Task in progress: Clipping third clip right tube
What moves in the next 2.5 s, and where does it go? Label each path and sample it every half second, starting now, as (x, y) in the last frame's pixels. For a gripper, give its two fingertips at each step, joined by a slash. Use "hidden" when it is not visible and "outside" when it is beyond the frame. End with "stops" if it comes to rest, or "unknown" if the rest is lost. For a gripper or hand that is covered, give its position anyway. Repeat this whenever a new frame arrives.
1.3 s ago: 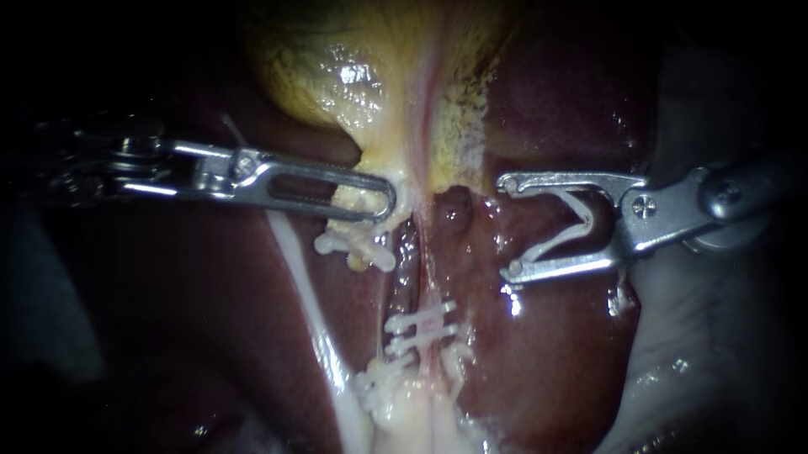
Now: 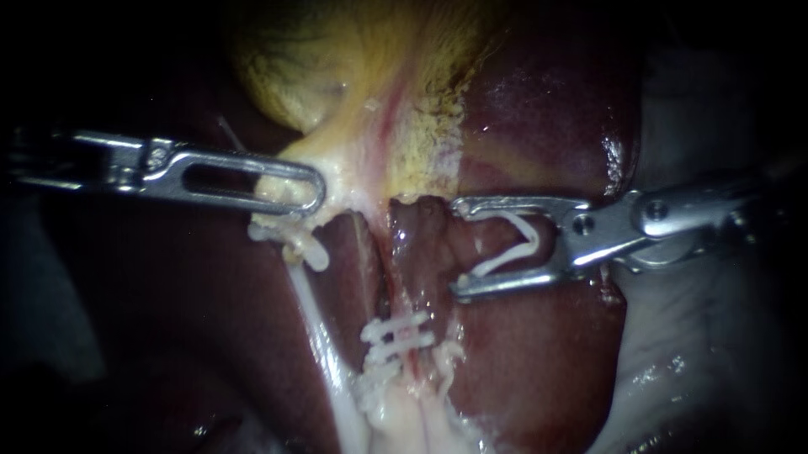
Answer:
white surgical clip: (505, 245) (436, 272) (387, 283) (376, 286) (371, 288) (371, 269)
thin red tube: (393, 285) (380, 285) (356, 282) (365, 281) (377, 282) (381, 282)
left gripper: (324, 189)/(319, 199) (324, 189)/(319, 199) (324, 188)/(319, 198) (318, 184)/(313, 194) (311, 182)/(306, 192) (308, 183)/(303, 193)
right gripper: (453, 207)/(453, 291) (399, 238)/(386, 316) (347, 255)/(339, 325) (330, 261)/(331, 326) (324, 264)/(326, 329) (320, 246)/(324, 311)

